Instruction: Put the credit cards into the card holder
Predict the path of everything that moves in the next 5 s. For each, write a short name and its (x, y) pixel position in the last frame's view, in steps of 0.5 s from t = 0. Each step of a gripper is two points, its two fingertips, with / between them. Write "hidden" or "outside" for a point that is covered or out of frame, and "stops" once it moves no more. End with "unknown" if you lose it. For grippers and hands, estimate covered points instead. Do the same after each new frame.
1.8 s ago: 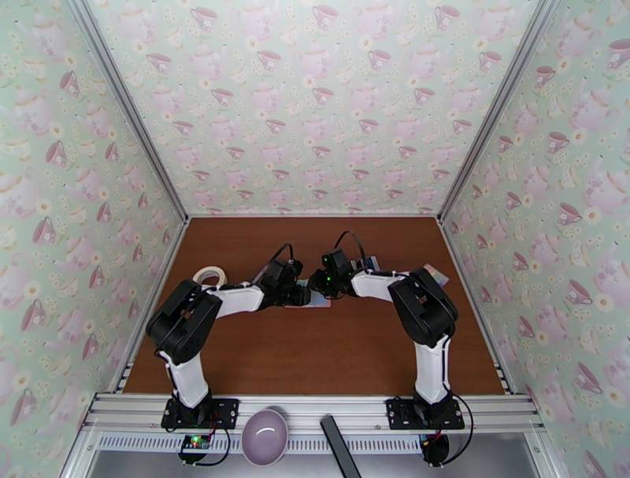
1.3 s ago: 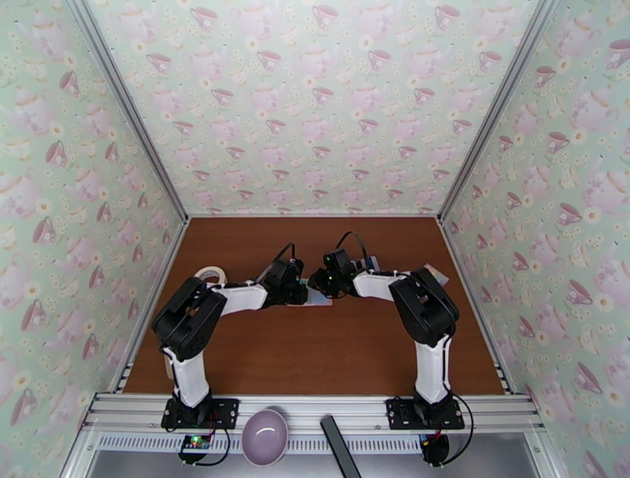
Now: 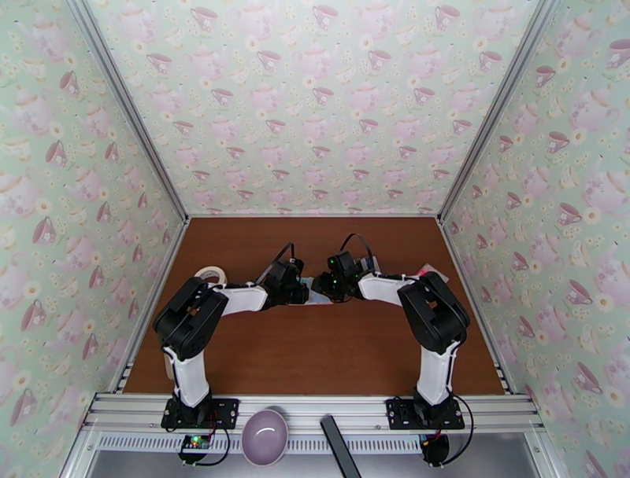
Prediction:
left gripper: (309, 296)/(309, 290) (310, 296)/(310, 290) (308, 298)/(308, 292) (303, 300)/(303, 294) (296, 297)/(296, 290) (295, 299)/(295, 292) (298, 303)/(298, 297) (294, 300)/(294, 295) (296, 302)/(296, 296) (292, 300)/(292, 294) (291, 299)/(291, 293)
right gripper: (311, 284)/(314, 290) (308, 282)/(311, 288) (305, 278)/(308, 285) (300, 277)/(304, 285) (295, 280)/(300, 291) (292, 282)/(299, 293) (291, 282)/(299, 294) (306, 262)/(310, 272) (350, 258)/(354, 267) (367, 263)/(371, 272) (371, 263)/(374, 273)

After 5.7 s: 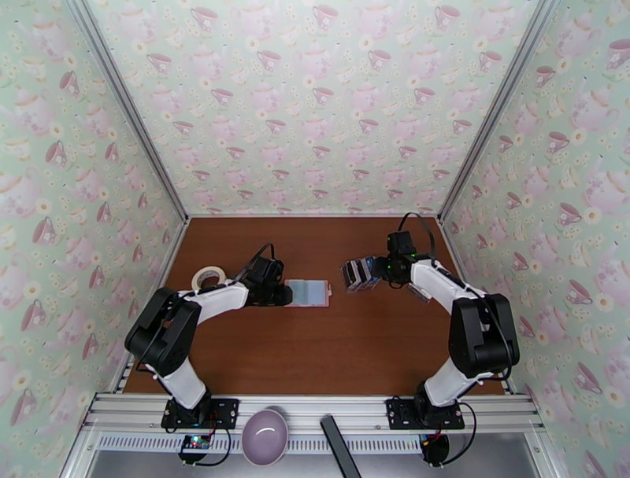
right gripper: (373, 263)/(376, 272) (374, 262)/(377, 271) (374, 262)/(377, 271) (369, 264)/(372, 272) (368, 264)/(371, 272) (369, 263)/(372, 271) (371, 261)/(374, 268) (370, 261)/(373, 267) (369, 260)/(372, 266) stops

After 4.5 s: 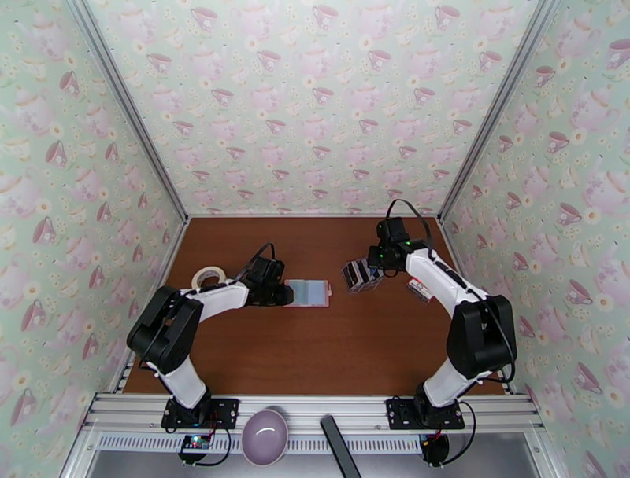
blue credit card: (371, 262) (369, 262) (368, 262) (366, 261) (354, 261) (315, 280) (313, 283) (312, 286) stops
right gripper: (368, 256)/(371, 262) (367, 256)/(369, 262) (365, 256)/(368, 262) (363, 255)/(366, 261) (354, 257)/(355, 263) (320, 280)/(321, 285) (318, 283)/(319, 288) (316, 286)/(317, 291) (314, 289)/(315, 294) stops

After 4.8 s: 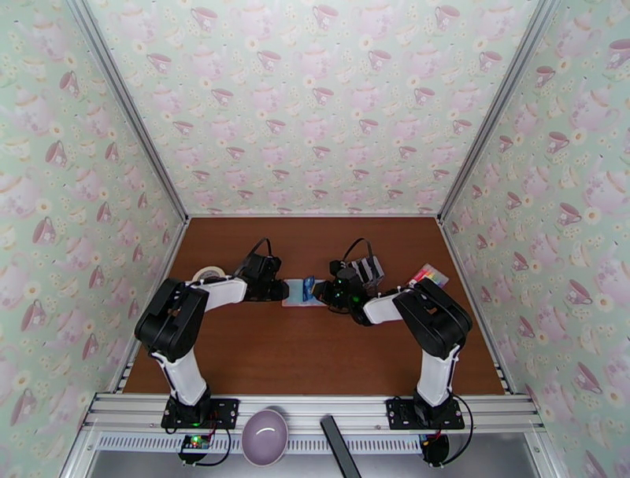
right gripper: (312, 289)/(313, 294) (311, 290)/(312, 295) (311, 291)/(312, 296) (309, 292)/(310, 297) (307, 293)/(308, 298) (303, 291)/(304, 296) (301, 288)/(302, 294) (296, 291)/(297, 298) (295, 290)/(296, 297) (314, 279)/(315, 286) (321, 290)/(322, 297)

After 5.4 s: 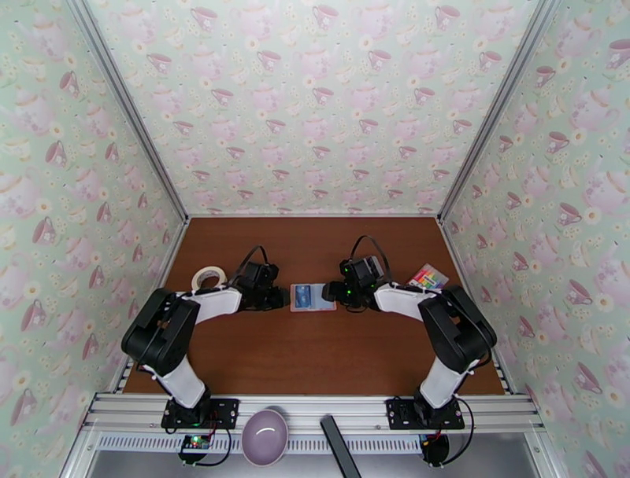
pink card holder: (313, 297) (309, 297) (306, 296) (302, 296) (300, 295) stops
right gripper: (322, 291)/(324, 298) (315, 288)/(317, 296) (307, 285)/(311, 295) (300, 281)/(304, 293) (293, 284)/(306, 299) (289, 284)/(306, 300) (290, 282)/(307, 299) (297, 282)/(313, 299) (306, 284)/(320, 299) (299, 283)/(303, 292) (301, 285)/(304, 293)

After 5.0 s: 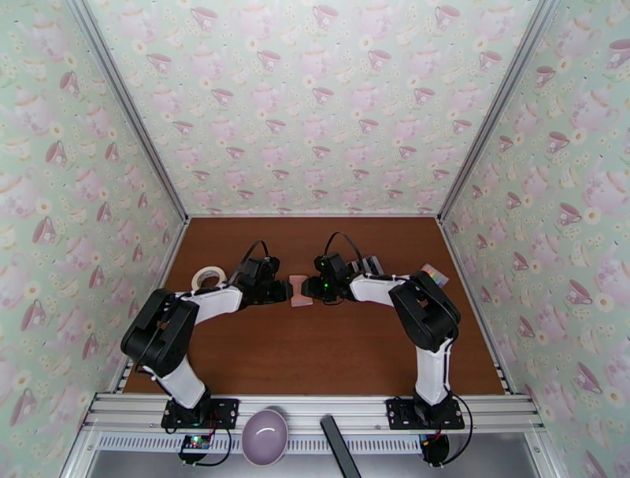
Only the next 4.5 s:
pink card holder: (301, 290) (299, 290) (298, 290) (298, 289) (302, 281) (307, 284) (309, 296) (308, 304) (307, 309) (308, 311)
left gripper: (293, 294)/(292, 287) (293, 292)/(293, 286) (293, 291)/(293, 285) (293, 291)/(293, 285) (283, 289)/(282, 283) (275, 295)/(274, 288) (269, 304)/(268, 297) (263, 306)/(262, 299) (263, 307)/(262, 300) (276, 306)/(275, 299)
right gripper: (301, 285)/(304, 293) (298, 284)/(301, 292) (299, 284)/(302, 292) (301, 284)/(305, 293) (301, 278)/(304, 287) (301, 282)/(306, 290) (299, 296)/(305, 302) (296, 306)/(302, 312) (290, 315)/(298, 317) (285, 316)/(296, 312)

